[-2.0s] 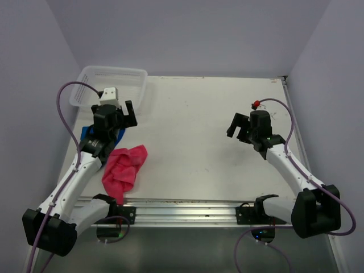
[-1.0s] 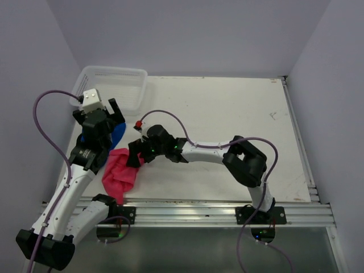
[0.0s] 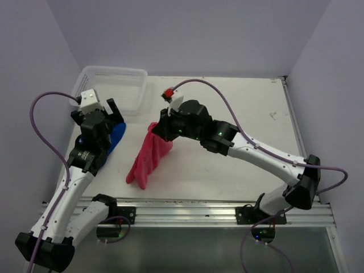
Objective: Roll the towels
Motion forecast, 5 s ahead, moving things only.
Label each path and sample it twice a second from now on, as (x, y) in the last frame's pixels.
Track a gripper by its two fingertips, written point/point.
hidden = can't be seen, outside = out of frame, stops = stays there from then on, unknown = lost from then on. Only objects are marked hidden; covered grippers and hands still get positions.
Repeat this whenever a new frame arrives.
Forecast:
red towel: (150, 155) (182, 155) (183, 156) (183, 156) (187, 155) (193, 153) (198, 155) (202, 158) (205, 161) (205, 161) (199, 156)
robot's left gripper: (91, 115)/(114, 107) (106, 114)/(128, 111) (112, 114)/(133, 111) (102, 113)/(125, 108) (101, 112)/(123, 107) (108, 112)/(130, 109) (142, 120)/(159, 123) (172, 145)/(182, 149) (178, 151)/(187, 155) (182, 153)/(185, 154) (172, 140)/(172, 140)
robot's right gripper: (154, 129)/(154, 129) (213, 144)/(217, 144) (203, 141)/(213, 140) (161, 169)/(169, 164) (170, 167)/(170, 167) (207, 152)/(207, 152) (231, 168)/(231, 168) (233, 167)/(233, 167) (233, 167)/(233, 167) (232, 167)/(232, 167) (234, 164)/(234, 164)

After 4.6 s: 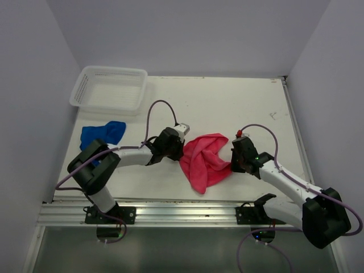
red towel: (205, 161) (197, 155) (190, 149) (185, 140) (177, 132) (179, 146) (181, 161) (181, 162) (185, 149) (180, 151) (180, 151)
robot's left gripper: (183, 154)/(183, 154) (166, 131)/(166, 131) (141, 123)/(141, 123) (125, 108)/(125, 108) (127, 110)/(127, 110) (128, 119)/(128, 119) (132, 124)/(132, 124) (132, 125)/(132, 125) (130, 124)/(130, 124) (132, 128)/(132, 128) (132, 131)/(132, 131)
robot's right gripper: (232, 167)/(232, 167) (234, 158)/(234, 158) (234, 141)/(234, 141) (237, 113)/(237, 113) (224, 133)/(224, 133) (205, 168)/(217, 164) (220, 148)/(230, 150) (222, 147)/(223, 147) (229, 118)/(229, 118) (220, 165)/(231, 165) (227, 152)/(234, 154)

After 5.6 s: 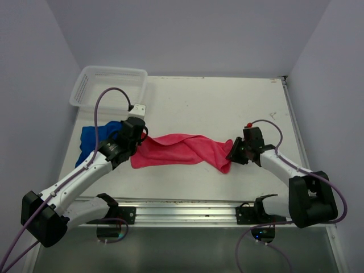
red towel: (180, 151) (180, 151) (184, 140) (191, 128) (198, 141) (198, 156) (196, 145) (194, 130) (193, 130) (193, 133) (193, 135)
robot's left gripper: (132, 132)/(132, 132) (133, 132)/(133, 132) (131, 123)/(131, 123) (120, 106)/(120, 106) (109, 122)/(109, 122) (125, 137)/(125, 137) (130, 120)/(130, 120) (130, 110)/(130, 110) (131, 111)/(131, 111) (130, 120)/(130, 120) (130, 121)/(130, 121)
robot's right gripper: (227, 157)/(231, 159) (227, 157)/(227, 157) (241, 120)/(241, 120) (268, 101)/(269, 101) (292, 122)/(292, 122) (265, 136)/(265, 136) (262, 121)/(262, 121) (256, 101)/(256, 101) (254, 105)/(254, 105) (257, 113)/(257, 113) (256, 119)/(256, 119)

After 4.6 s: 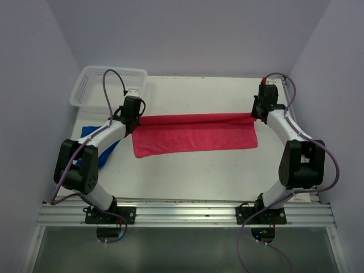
robot's left gripper: (130, 120)/(130, 120) (130, 121)/(130, 121) (132, 127)/(132, 127) (131, 137)/(131, 137) (131, 140)/(131, 140) (131, 146)/(131, 146) (133, 148)/(135, 147) (130, 139)/(139, 138) (128, 133)/(138, 132) (136, 131)/(147, 131) (143, 113)/(155, 114)
robot's right gripper: (258, 114)/(258, 114) (255, 118)/(255, 118) (256, 119)/(256, 119) (257, 126)/(257, 126) (258, 128)/(258, 128) (256, 136)/(257, 136) (254, 136)/(258, 137) (255, 132)/(263, 133) (253, 128)/(261, 130) (251, 124)/(258, 126) (250, 124)/(253, 125)

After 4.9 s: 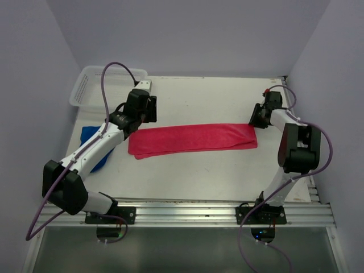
red towel: (193, 139) (193, 139) (192, 138) (192, 138) (192, 138) (192, 138) (193, 138) (202, 137) (211, 135) (197, 136) (187, 138)
robot's left gripper: (143, 113)/(155, 113) (142, 118)/(154, 119) (140, 118)/(153, 120) (134, 122)/(150, 124) (132, 122)/(149, 124) (132, 122)/(149, 124) (132, 122)/(149, 124) (133, 122)/(149, 124) (135, 122)/(151, 124) (134, 120)/(151, 123) (133, 119)/(150, 122)
robot's right gripper: (250, 124)/(254, 126) (251, 119)/(251, 119) (250, 118)/(252, 119) (252, 120)/(258, 122) (250, 130)/(255, 132) (251, 131)/(256, 133) (253, 131)/(254, 131) (261, 131)/(261, 131) (266, 111)/(266, 111) (223, 106)/(223, 106) (177, 122)/(177, 122)

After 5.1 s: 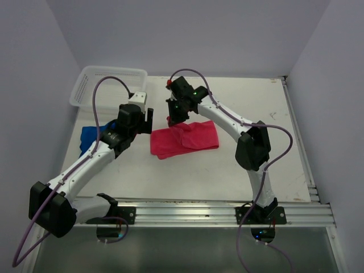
robot's left gripper: (132, 119)/(149, 122) (132, 119)/(149, 122) (132, 119)/(149, 121) (132, 118)/(149, 121) (132, 119)/(149, 121) (144, 124)/(159, 126) (144, 122)/(157, 121) (148, 127)/(157, 126) (152, 131)/(152, 131) (150, 129)/(150, 129) (145, 131)/(150, 130)
robot's right gripper: (171, 124)/(171, 124) (162, 126)/(162, 126) (156, 132)/(156, 132) (147, 136)/(152, 136) (171, 125)/(173, 125) (200, 136)/(200, 136) (204, 141)/(204, 141) stops

